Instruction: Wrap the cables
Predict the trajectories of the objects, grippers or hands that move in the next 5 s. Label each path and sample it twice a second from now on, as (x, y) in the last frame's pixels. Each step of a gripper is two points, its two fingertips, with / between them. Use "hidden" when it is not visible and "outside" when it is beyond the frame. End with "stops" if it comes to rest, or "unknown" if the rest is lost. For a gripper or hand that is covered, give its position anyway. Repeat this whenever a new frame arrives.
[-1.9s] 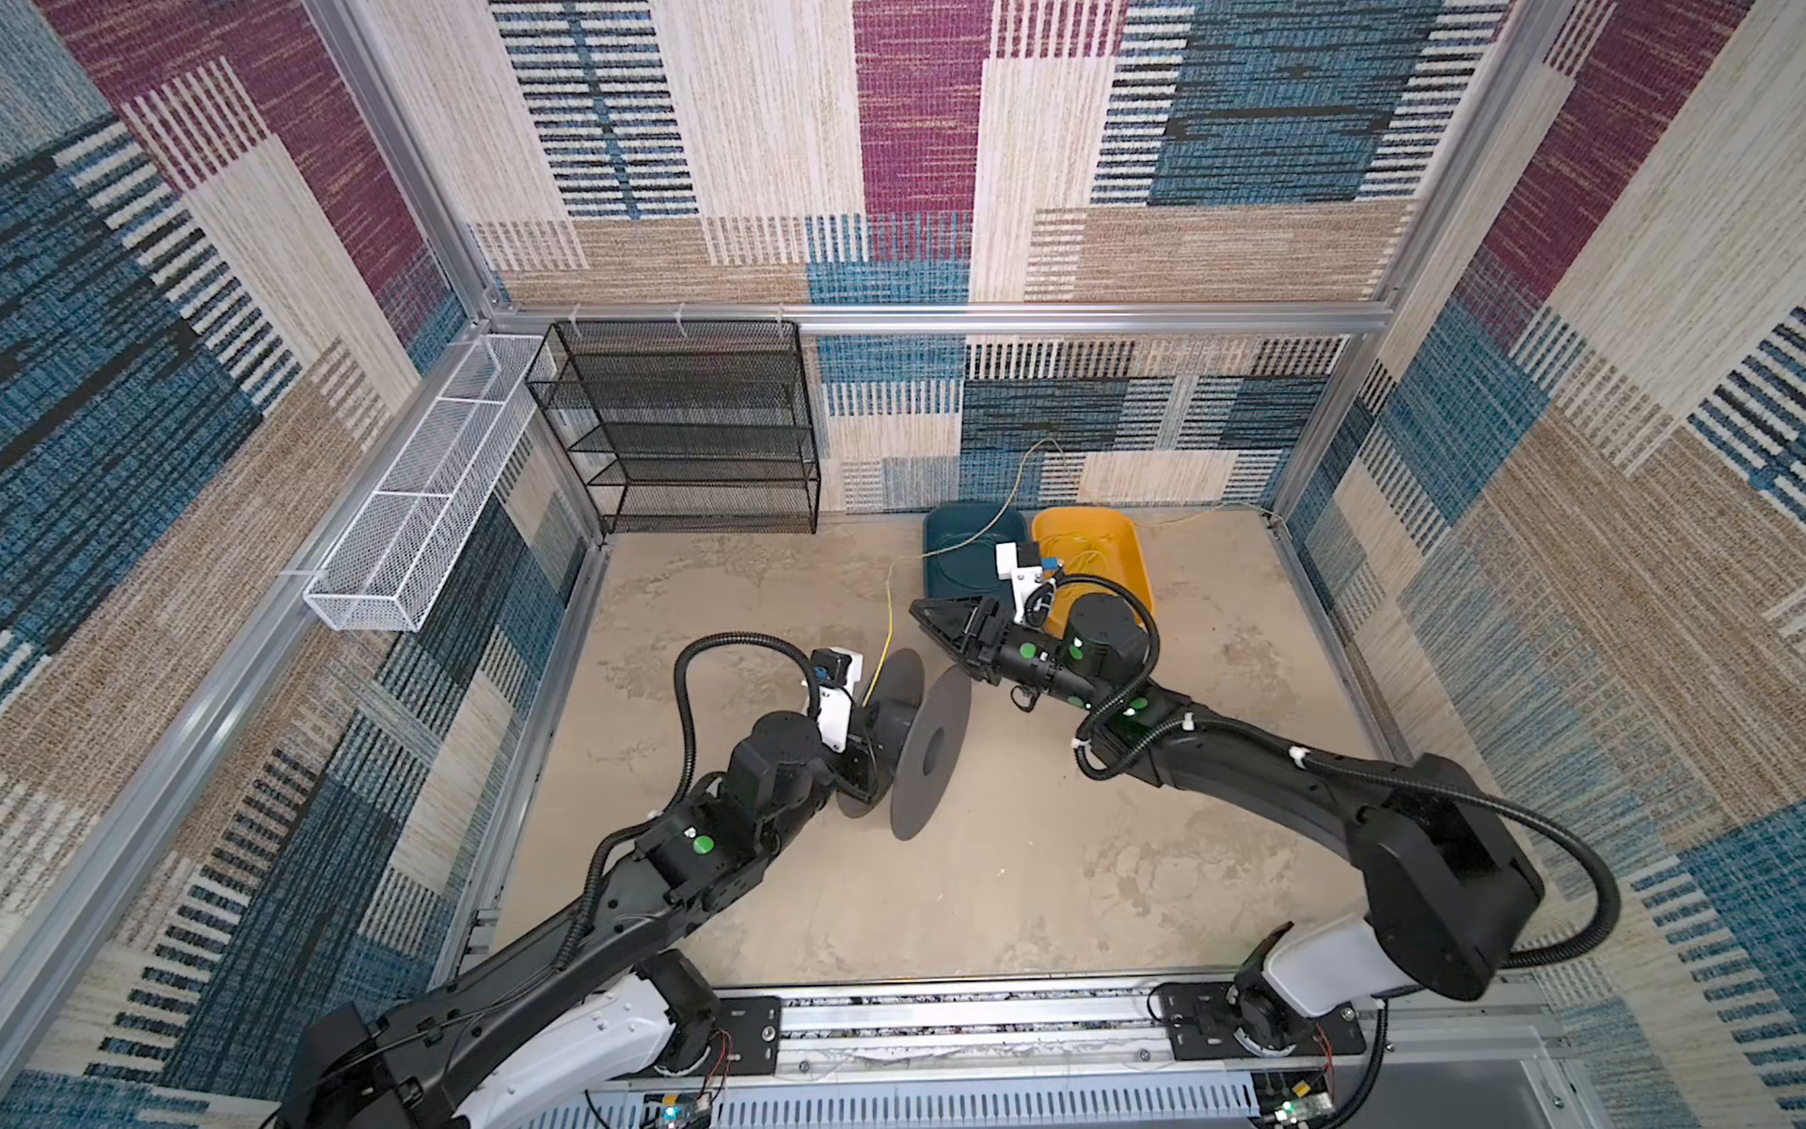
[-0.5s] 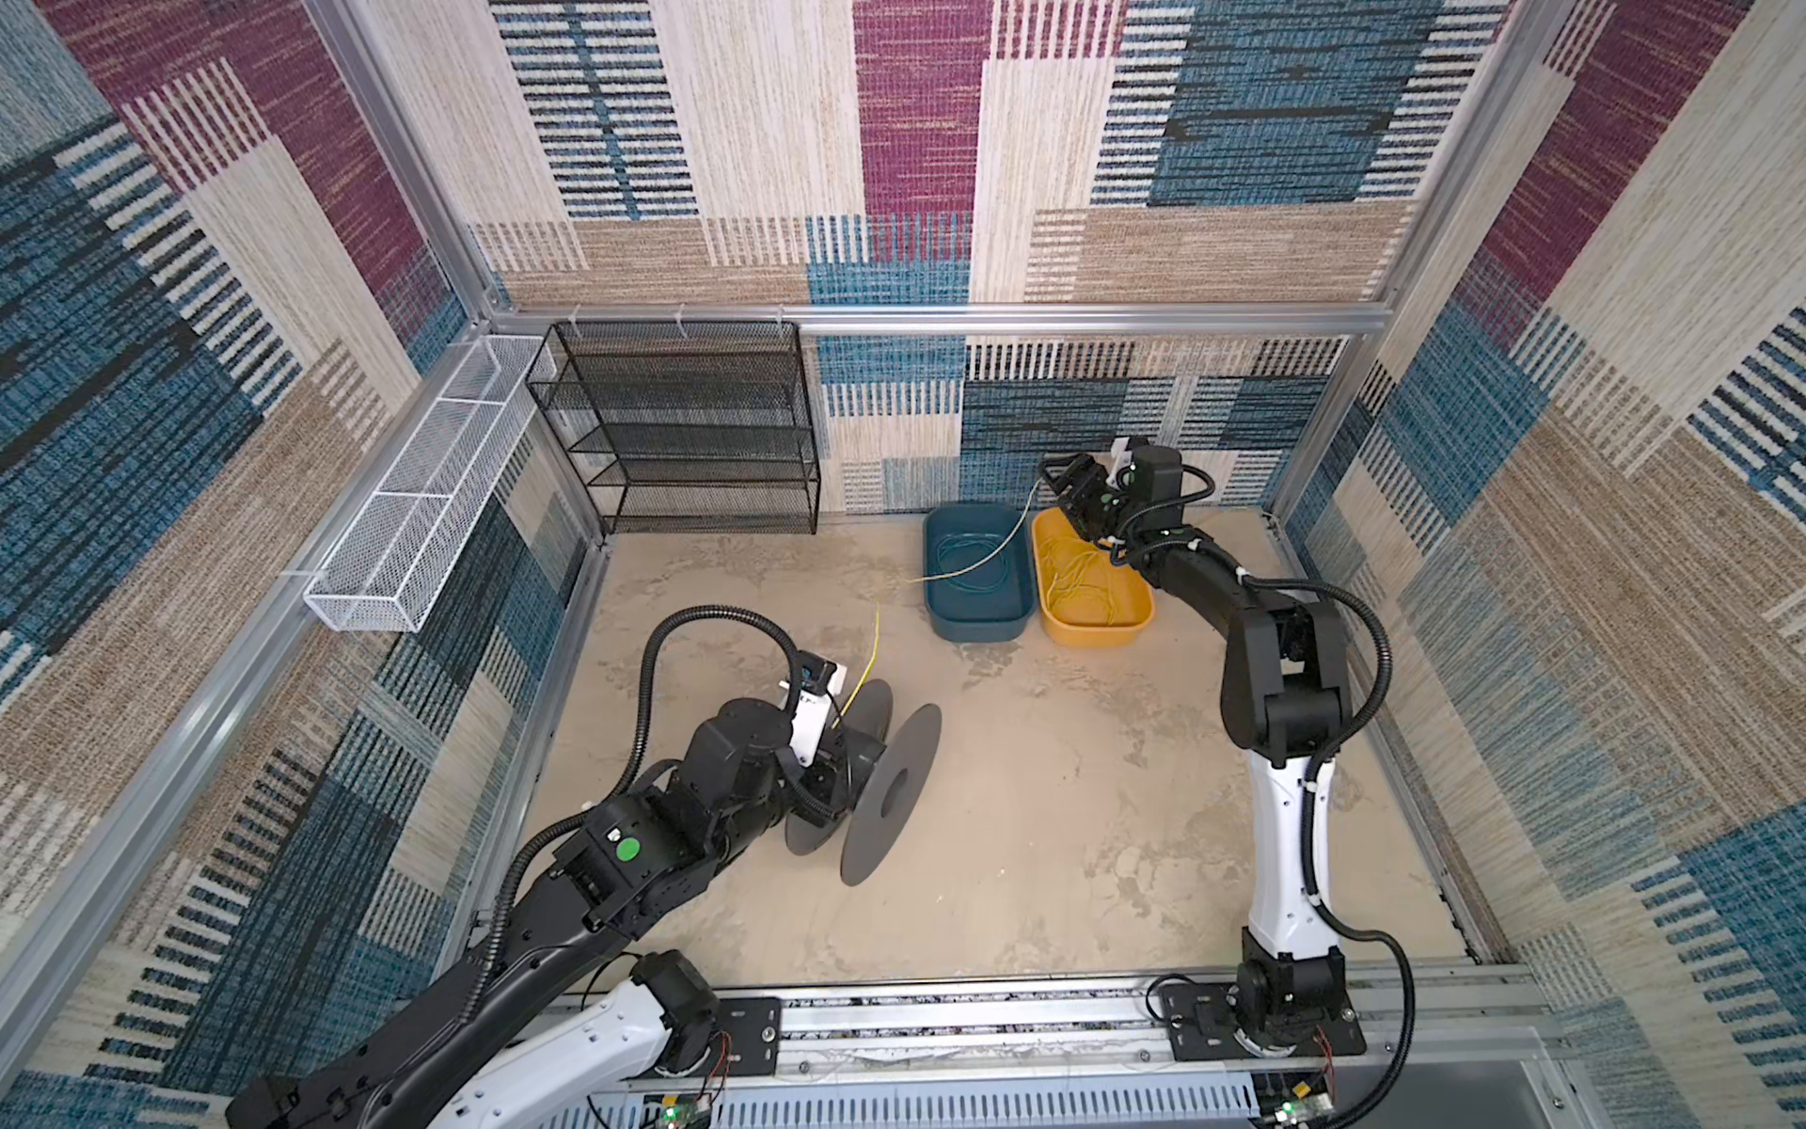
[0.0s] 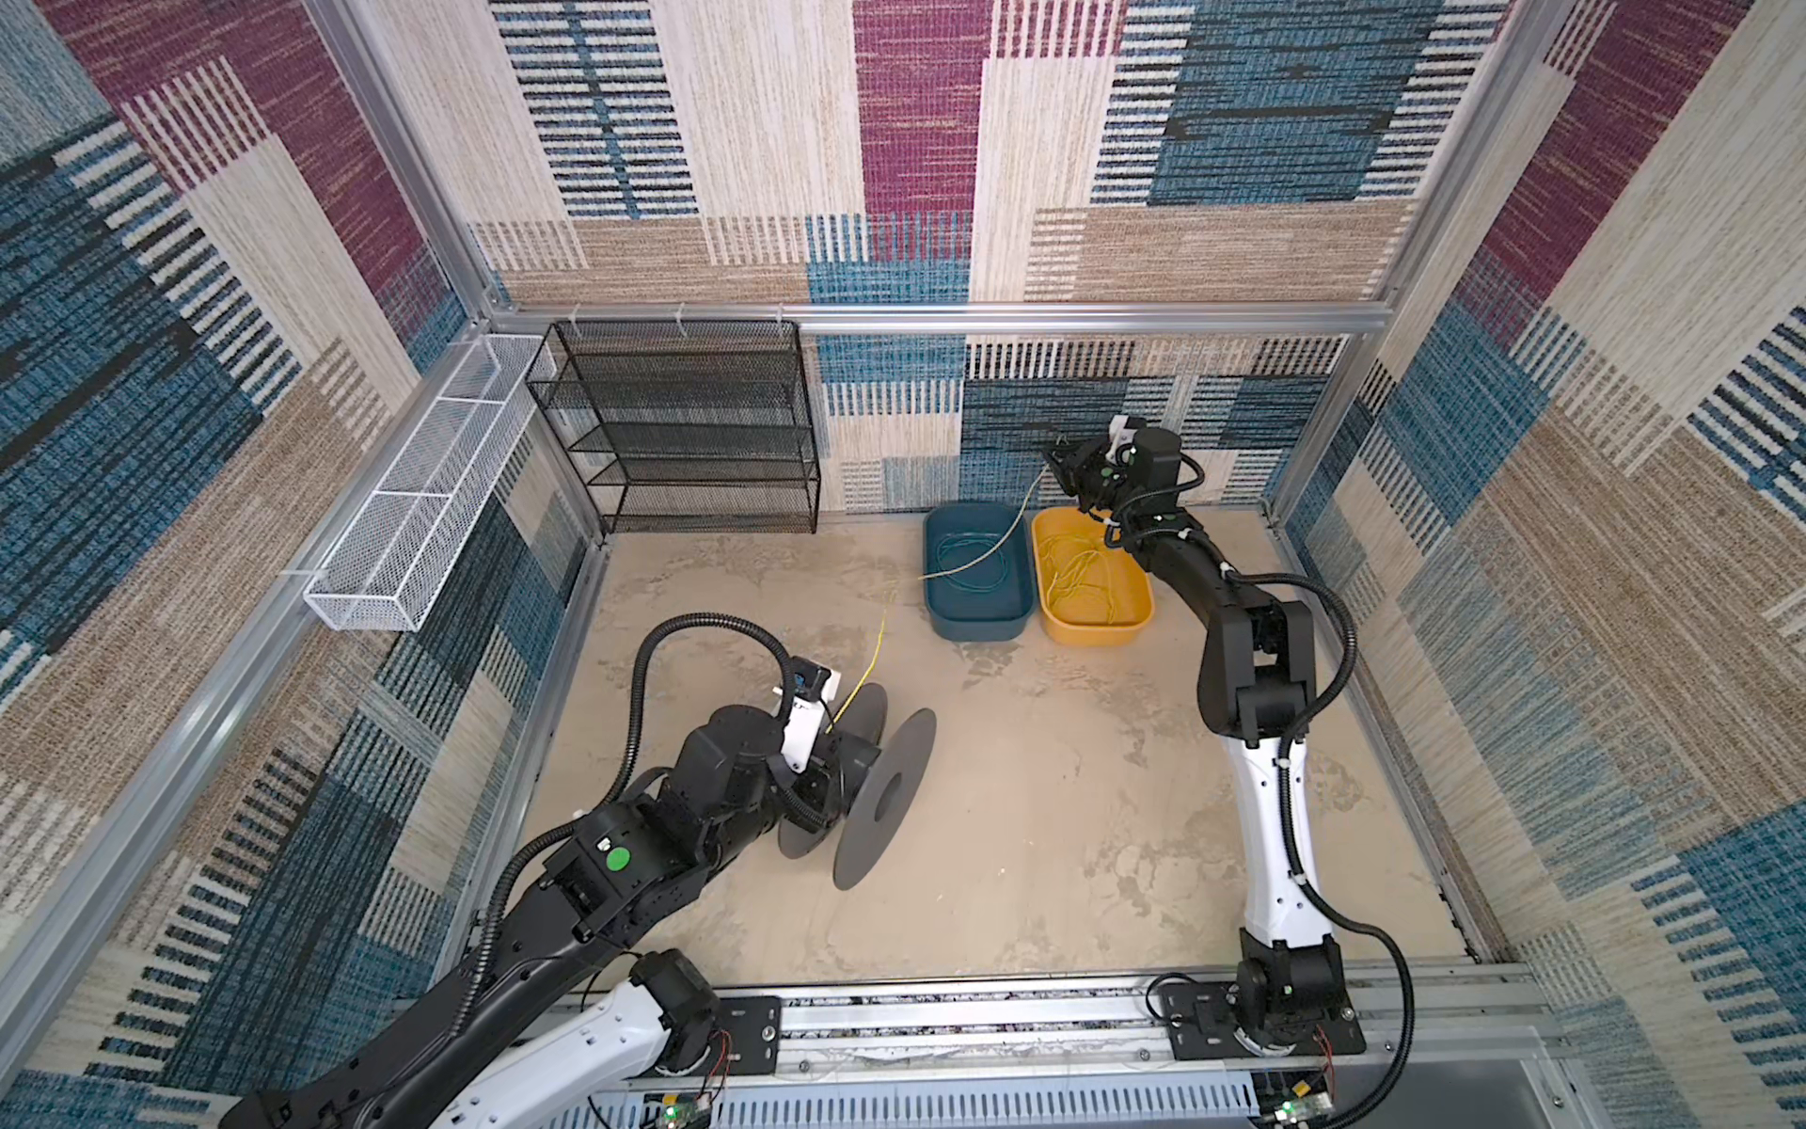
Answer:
dark grey spool: (858, 785) (864, 775) (862, 751) (843, 670) (840, 586) (839, 520) (838, 454) (852, 490) (862, 564) (861, 642) (878, 676)
thin yellow cable: (954, 570) (960, 568) (960, 565) (962, 553) (980, 559) (1018, 594) (1055, 629) (1133, 481) (1153, 379) (1136, 289) (1053, 288)
robot's left gripper: (835, 736)/(840, 738) (829, 731)/(833, 733) (821, 713)/(826, 716) (783, 635)/(788, 637) (783, 528)/(788, 528) (749, 452)/(754, 451) (783, 443)/(787, 441) (813, 461)/(818, 460) (836, 536)/(840, 536) (830, 610)/(835, 611) (848, 656)/(853, 657)
robot's right gripper: (1047, 446)/(1047, 449) (1090, 443)/(1091, 444) (1140, 470)/(1140, 471) (1163, 519)/(1163, 520) (1165, 573)/(1166, 574) (1111, 597)/(1112, 598) (1074, 587)/(1075, 587) (1045, 552)/(1047, 552) (1021, 482)/(1023, 482) (1003, 398)/(1005, 398) (995, 363)/(997, 363)

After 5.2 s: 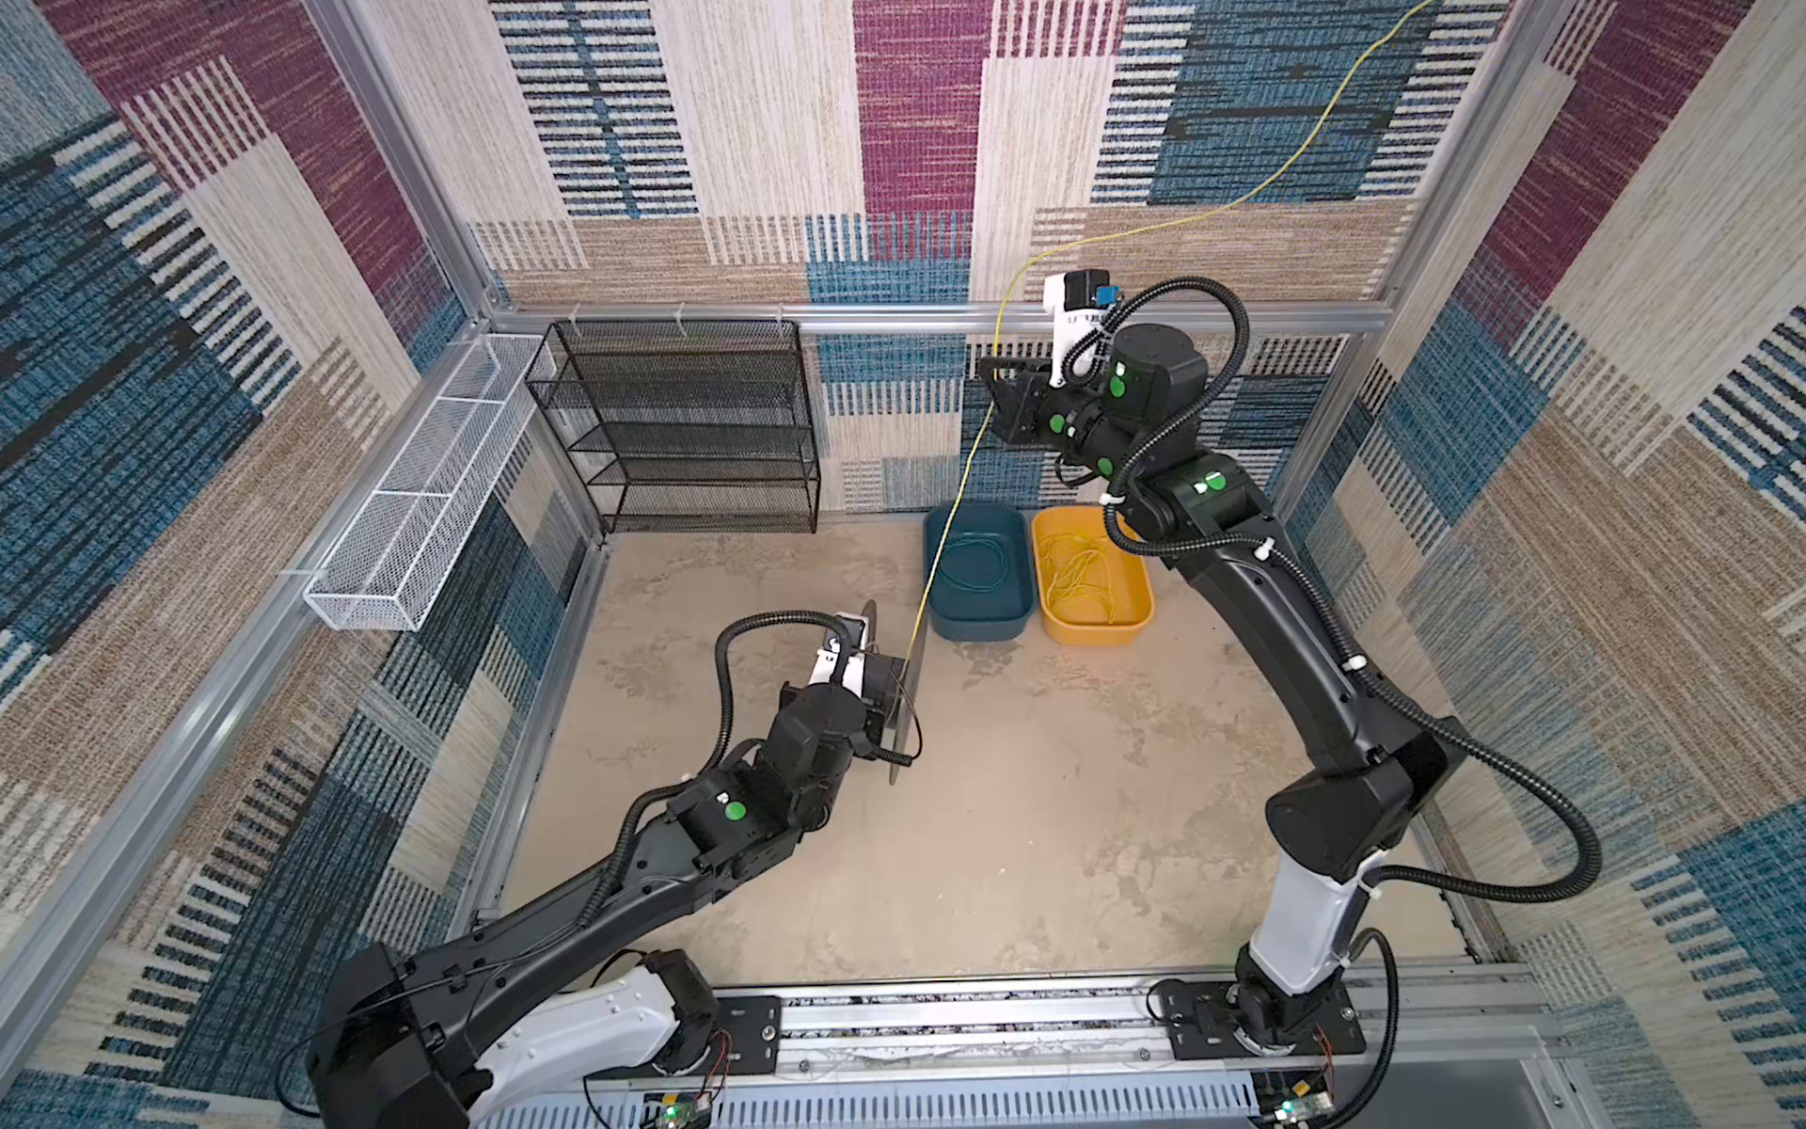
dark grey spool: (886, 686) (892, 728) (874, 793) (865, 813) (859, 821) (857, 824) (850, 824) (824, 799) (830, 721) (858, 570) (816, 444)
thin yellow cable: (1013, 296) (990, 460) (973, 504) (968, 498) (972, 515) (974, 546) (979, 582) (982, 626) (978, 609) (988, 515) (966, 497)
robot's left gripper: (853, 670)/(858, 672) (855, 725)/(860, 727) (847, 775)/(851, 777) (845, 781)/(849, 783) (829, 793)/(834, 795) (829, 795)/(833, 797) (828, 801)/(832, 803) (788, 777)/(792, 780) (783, 692)/(787, 696) (814, 536)/(820, 539) (759, 398)/(764, 398)
robot's right gripper: (988, 360)/(990, 360) (985, 439)/(987, 440) (974, 449)/(982, 454) (984, 412)/(987, 414) (1015, 397)/(1026, 404) (1043, 414)/(1071, 425) (1103, 454)/(1105, 454) (1182, 488)/(1183, 488) (1188, 532)/(1189, 533) (1175, 552)/(1176, 552) (1118, 576)/(1119, 576)

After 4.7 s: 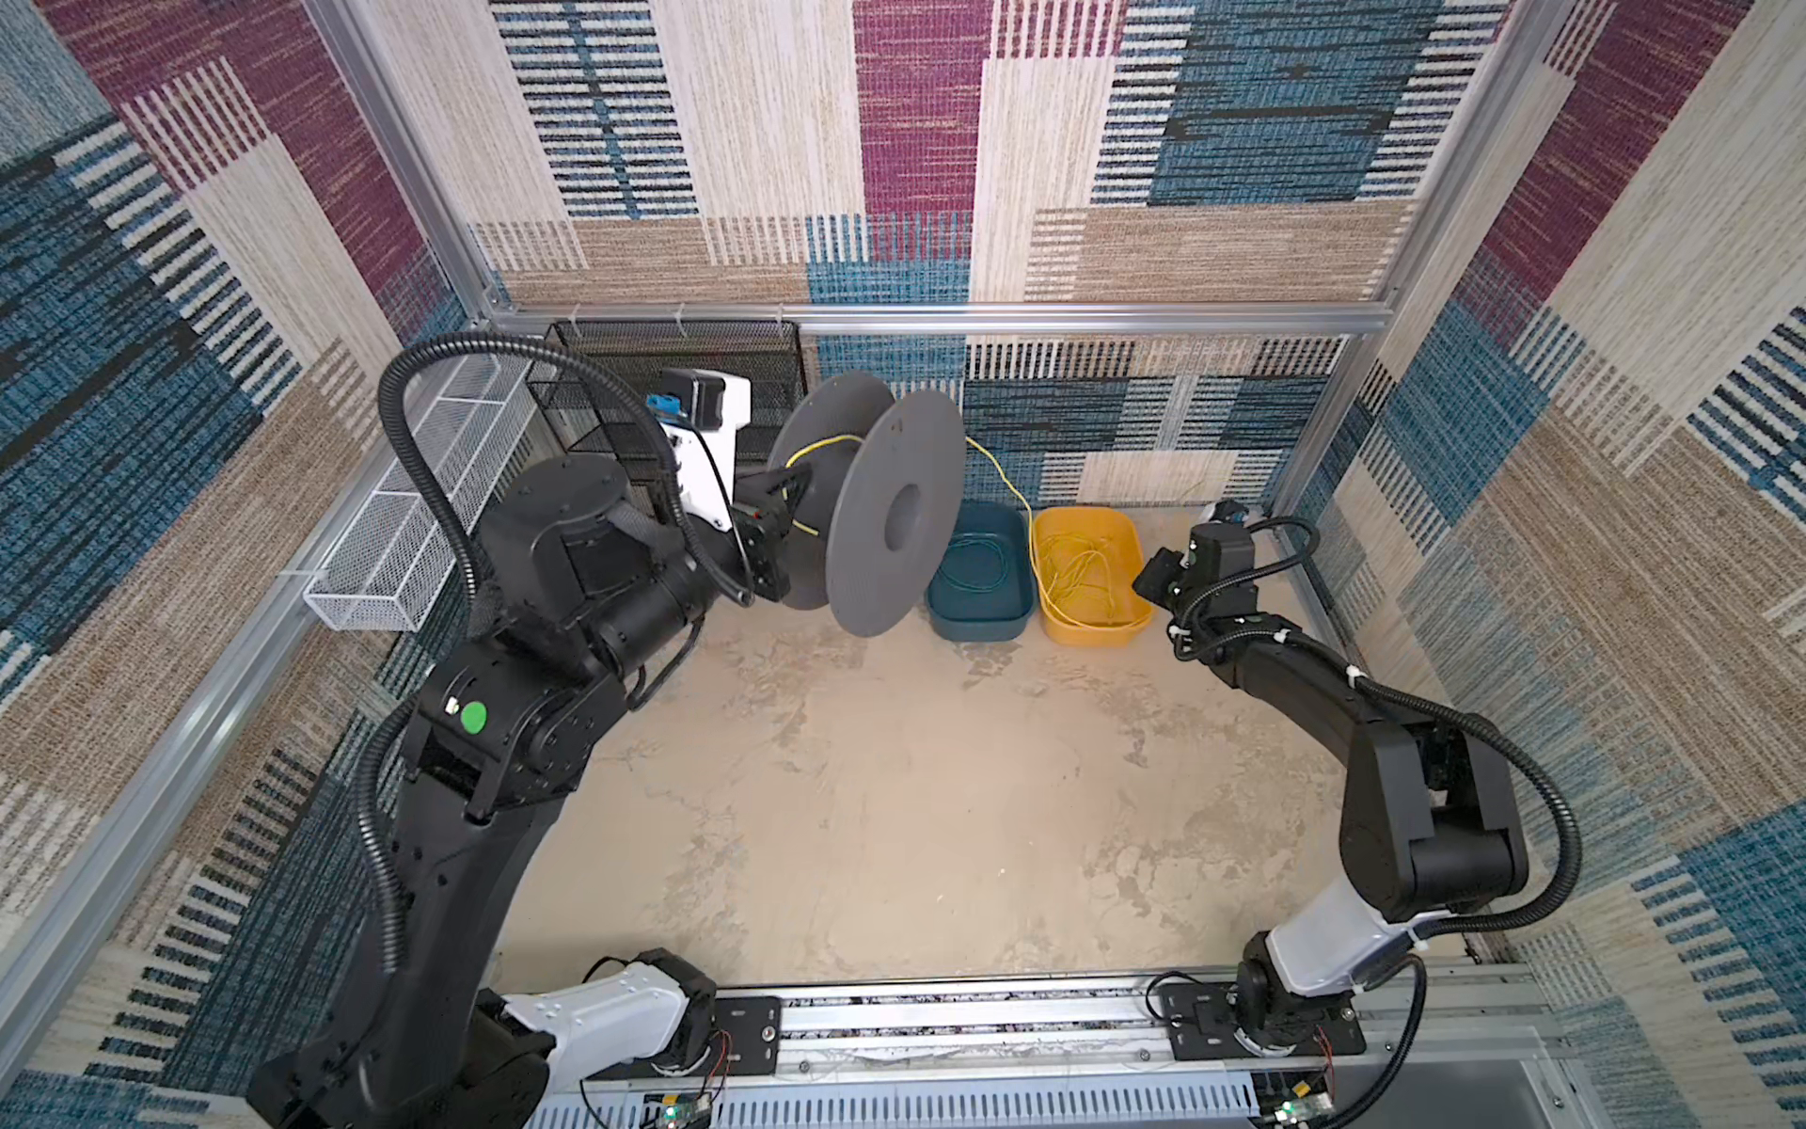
dark grey spool: (863, 502) (784, 405) (751, 375) (816, 424) (858, 469) (900, 533) (902, 623) (905, 672) (902, 698) (904, 682) (915, 638)
thin yellow cable: (993, 469) (949, 516) (891, 613) (949, 666) (1019, 646) (1089, 460) (1096, 380) (1094, 403) (1058, 493) (1026, 545) (1006, 573)
robot's left gripper: (802, 468)/(808, 470) (716, 386)/(720, 385) (687, 383)/(690, 380) (770, 399)/(775, 398) (826, 444)/(830, 443) (880, 502)/(884, 503) (882, 592)/(886, 593) (875, 653)/(879, 655) (882, 695)/(887, 697) (846, 689)/(851, 692) (866, 619)/(871, 622)
robot's right gripper: (1156, 562)/(1158, 563) (1093, 589)/(1094, 590) (995, 638)/(996, 638) (999, 626)/(1000, 625) (1021, 573)/(1022, 573) (1046, 454)/(1048, 454) (1091, 299)/(1093, 300) (1116, 291)/(1117, 291) (1120, 349)/(1121, 350) (1100, 458)/(1101, 459) (1110, 522)/(1111, 523)

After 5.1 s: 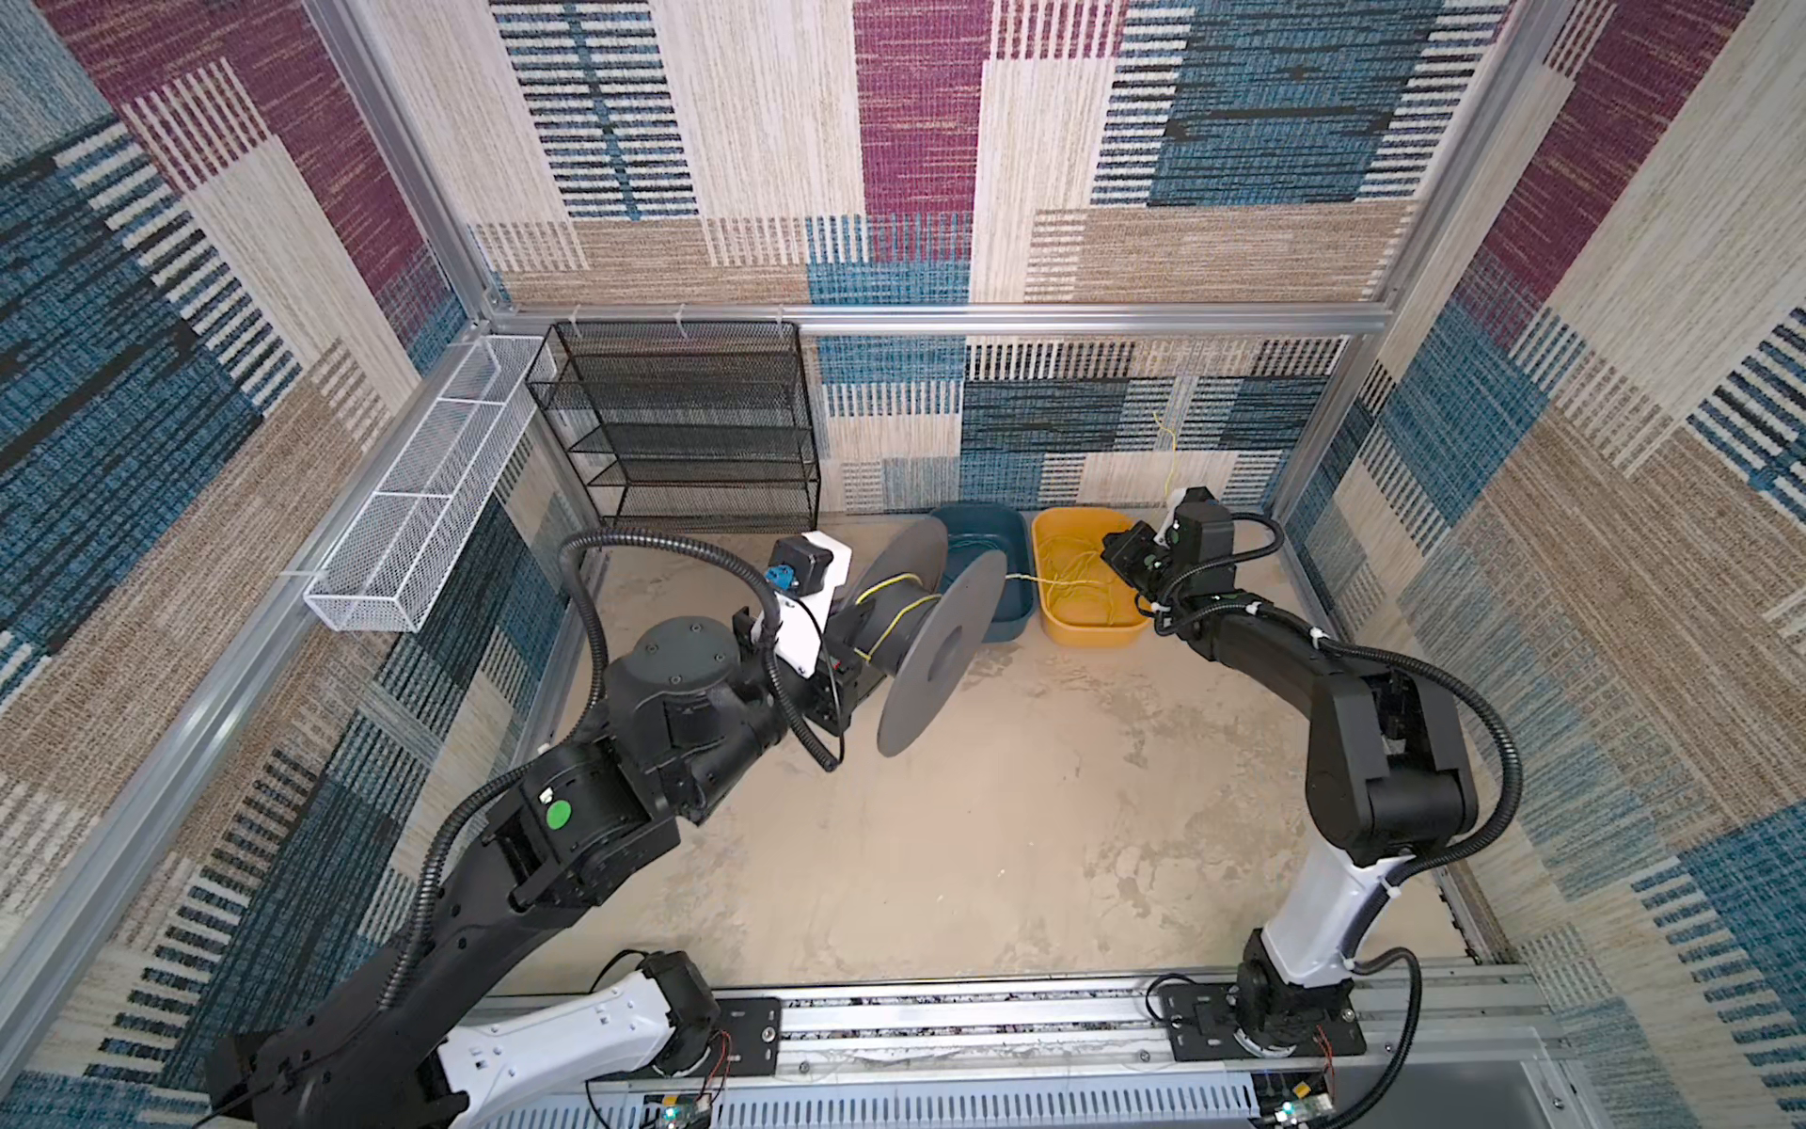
dark grey spool: (917, 629) (934, 509) (921, 472) (923, 511) (926, 569) (928, 626) (933, 654) (914, 719) stops
thin yellow cable: (1002, 579) (1005, 564) (974, 610) (986, 613) (993, 572) (1000, 530) (999, 539) (987, 610) (985, 629) (991, 613) (1003, 590)
robot's left gripper: (868, 599)/(873, 602) (886, 473)/(891, 473) (870, 450)/(874, 449) (897, 471)/(902, 472) (907, 537)/(911, 537) (904, 603)/(908, 604) (900, 640)/(904, 641) (884, 695)/(889, 697) (878, 716)/(882, 717) (874, 719)/(878, 721) (868, 694)/(873, 697)
robot's right gripper: (1110, 537)/(1110, 537) (1056, 583)/(1057, 584) (1012, 624)/(1013, 624) (1030, 598)/(1030, 598) (1028, 529)/(1029, 530) (1020, 426)/(1021, 426) (1013, 425)/(1014, 426) (995, 511)/(995, 512) (1022, 523)/(1025, 527) (1052, 484)/(1052, 484) (1038, 503)/(1039, 504)

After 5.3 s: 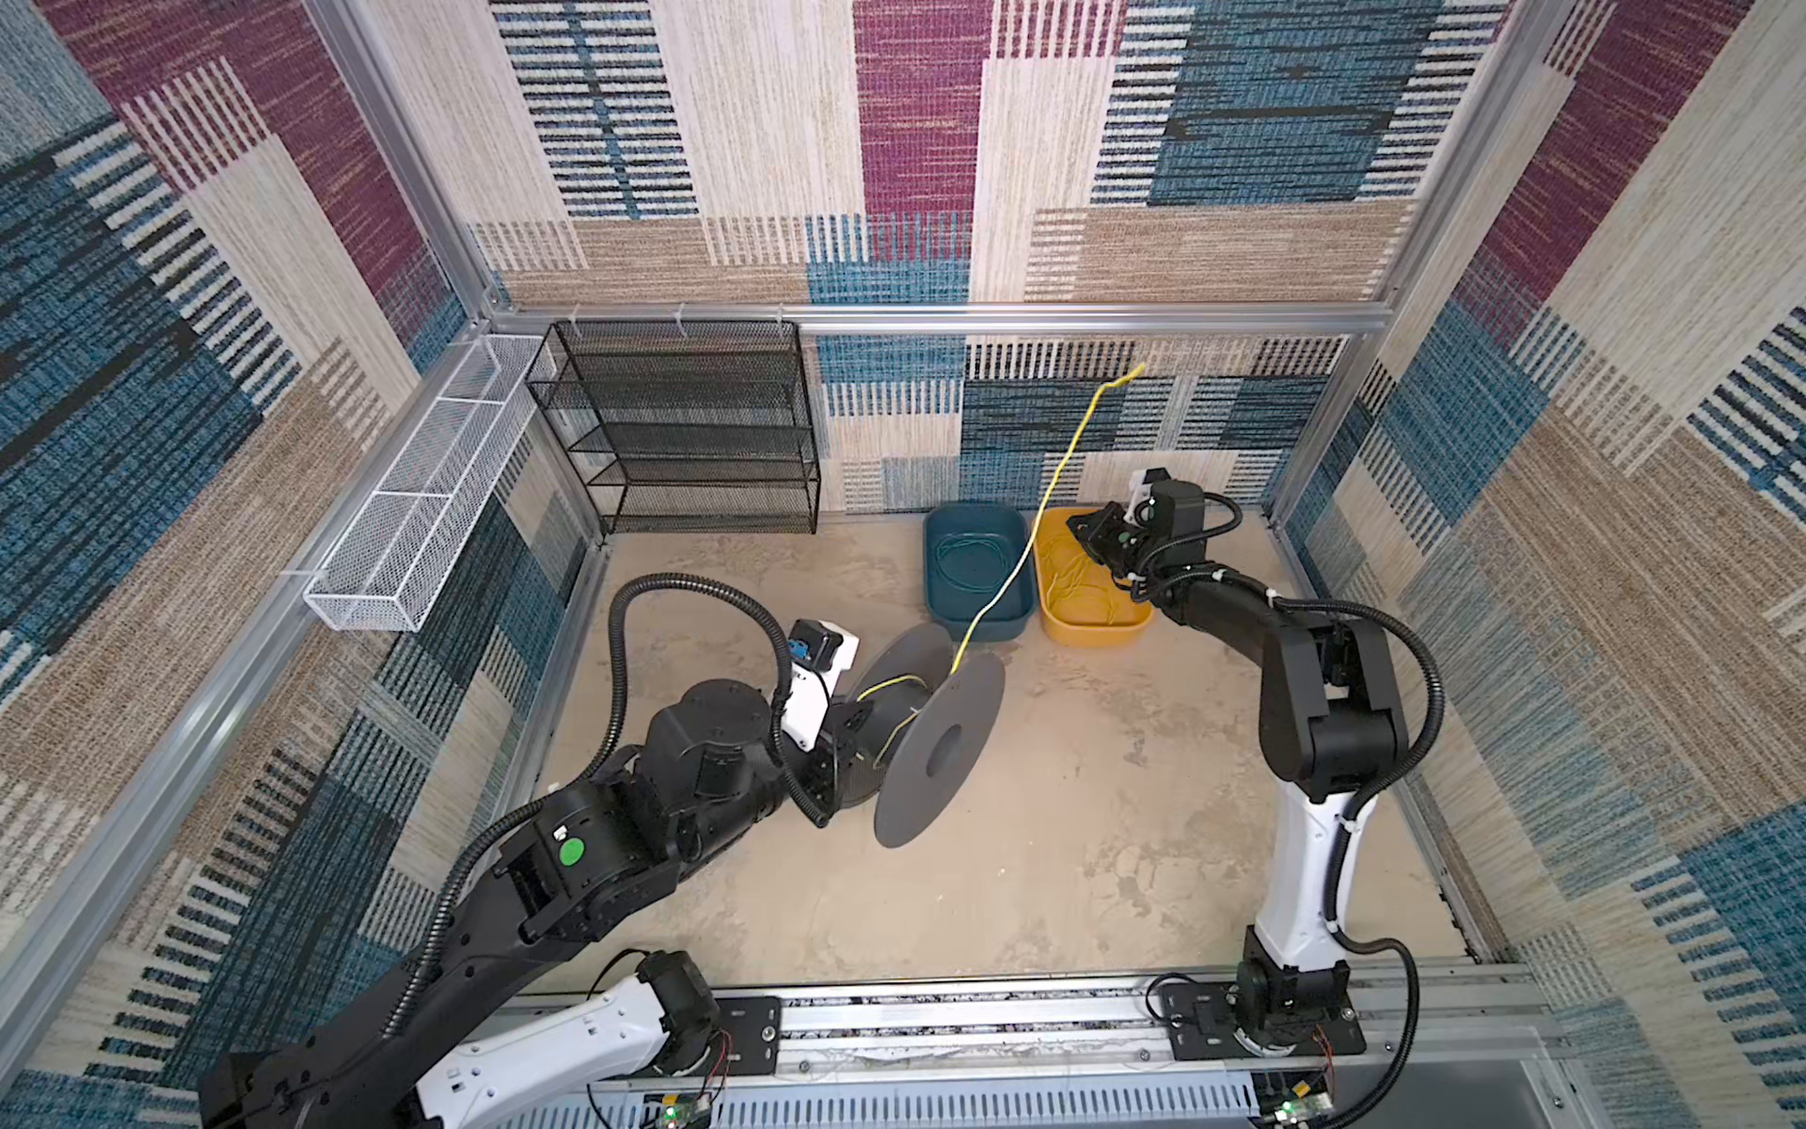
dark grey spool: (917, 731) (929, 650) (928, 599) (921, 586) (916, 579) (901, 577) (883, 593) (877, 625) (882, 677) (883, 706) (882, 641)
thin yellow cable: (1013, 573) (896, 758) (923, 728) (925, 703) (926, 687) (921, 676) (919, 637) (926, 599) (942, 605) (948, 623) (928, 610)
robot's left gripper: (867, 702)/(872, 705) (892, 613)/(897, 615) (901, 569)/(905, 570) (895, 555)/(899, 555) (889, 556)/(893, 557) (876, 549)/(880, 550) (859, 570)/(863, 570) (856, 595)/(859, 596) (856, 663)/(861, 665) (845, 698)/(849, 700) (832, 622)/(836, 624)
robot's right gripper: (1069, 520)/(1070, 520) (1085, 540)/(1085, 540) (1010, 685)/(1027, 685) (928, 879)/(953, 857) (916, 897)/(928, 885) (918, 887)/(920, 885) (946, 764)/(948, 762) (1015, 622)/(1017, 621) (1086, 482)/(1088, 482) (1078, 490)/(1079, 490) (1049, 609)/(1050, 610)

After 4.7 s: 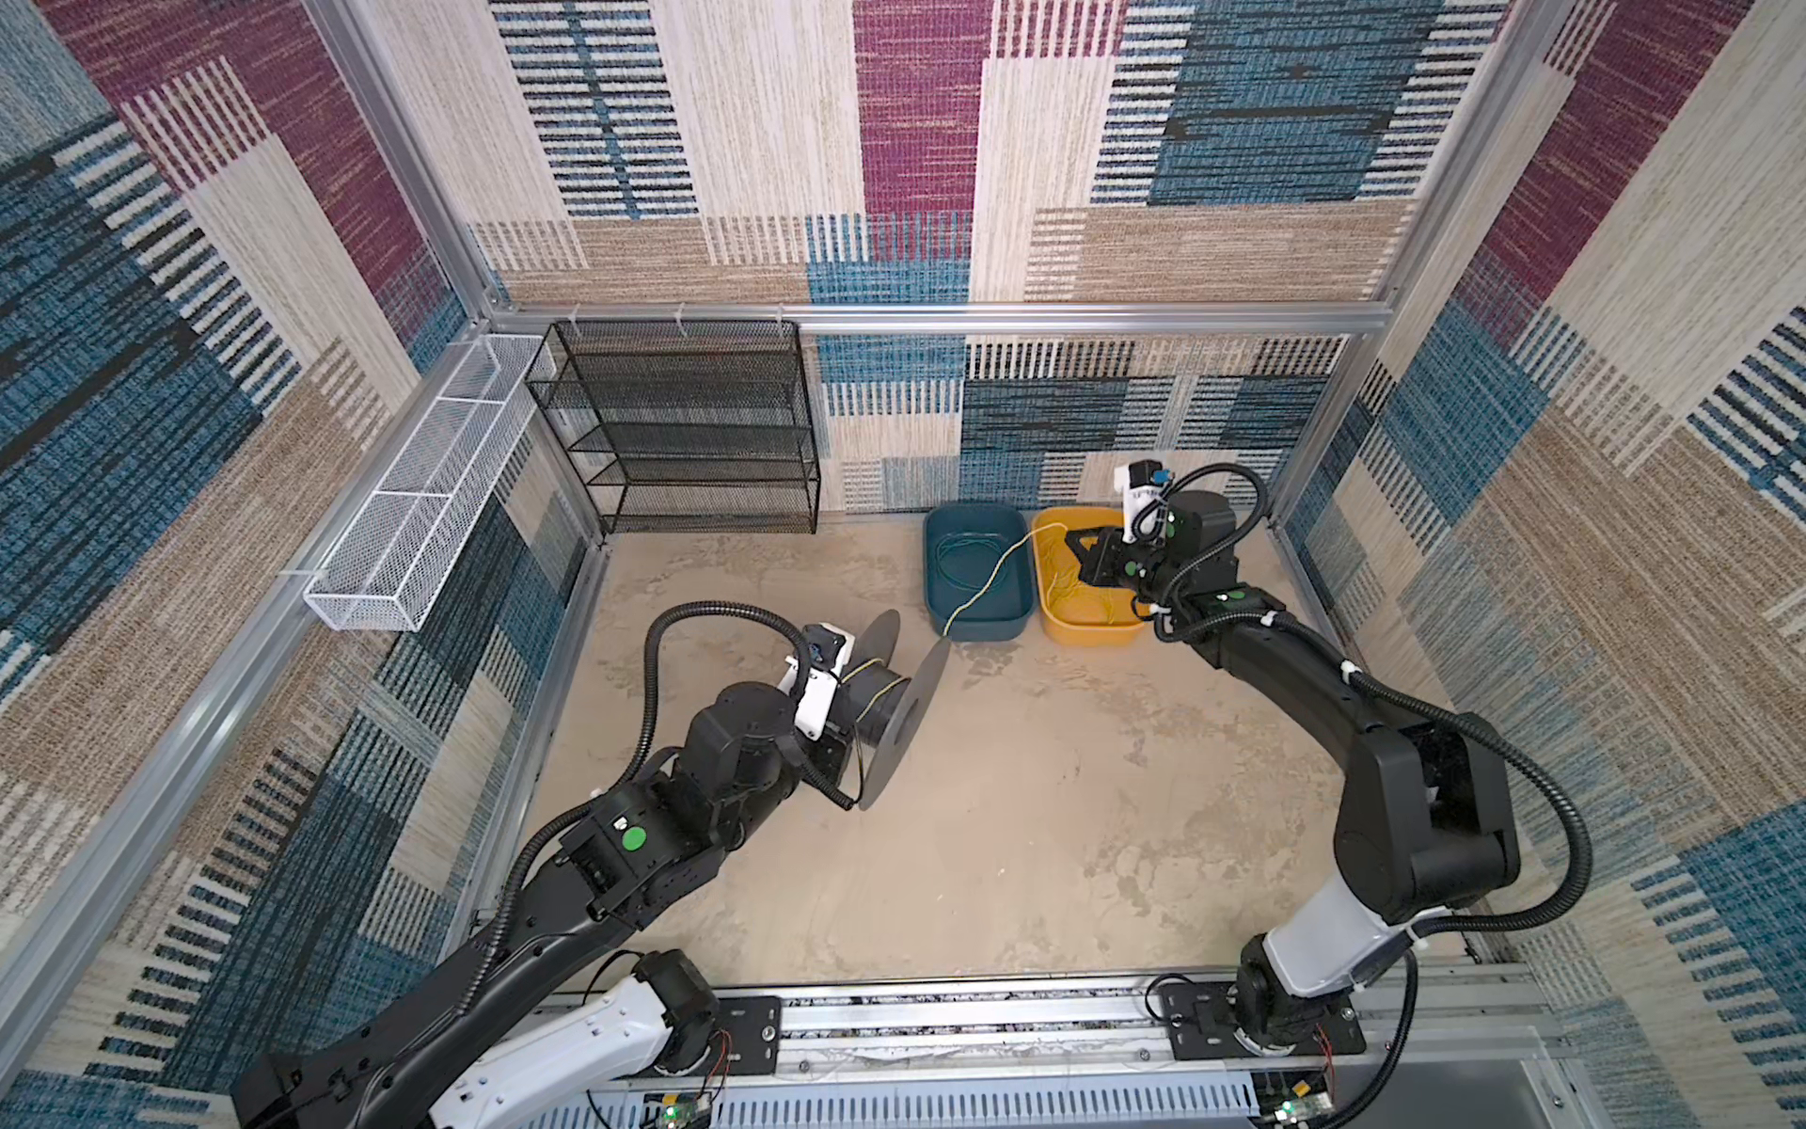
dark grey spool: (880, 708) (883, 596) (888, 526) (919, 554) (926, 600) (910, 648) (898, 681) (900, 711) (900, 731) (897, 728) (910, 685)
thin yellow cable: (945, 627) (917, 598) (919, 579) (935, 601) (938, 623) (924, 658) (917, 696) (914, 706) (906, 734) (900, 731) (910, 691)
robot's left gripper: (843, 687)/(847, 689) (838, 576)/(843, 577) (842, 510)/(846, 510) (891, 525)/(895, 526) (901, 554)/(905, 554) (886, 612)/(890, 613) (878, 641)/(882, 643) (884, 677)/(888, 678) (884, 699)/(888, 701) (882, 694)/(886, 696) (885, 644)/(890, 644)
robot's right gripper: (1070, 536)/(1071, 536) (1015, 649)/(1016, 649) (953, 723)/(955, 723) (962, 708)/(963, 707) (974, 694)/(976, 693) (989, 686)/(990, 685) (989, 693)/(990, 692) (987, 670)/(988, 670) (1016, 601)/(1017, 601) (1012, 602)/(1013, 602) (999, 774)/(1019, 766)

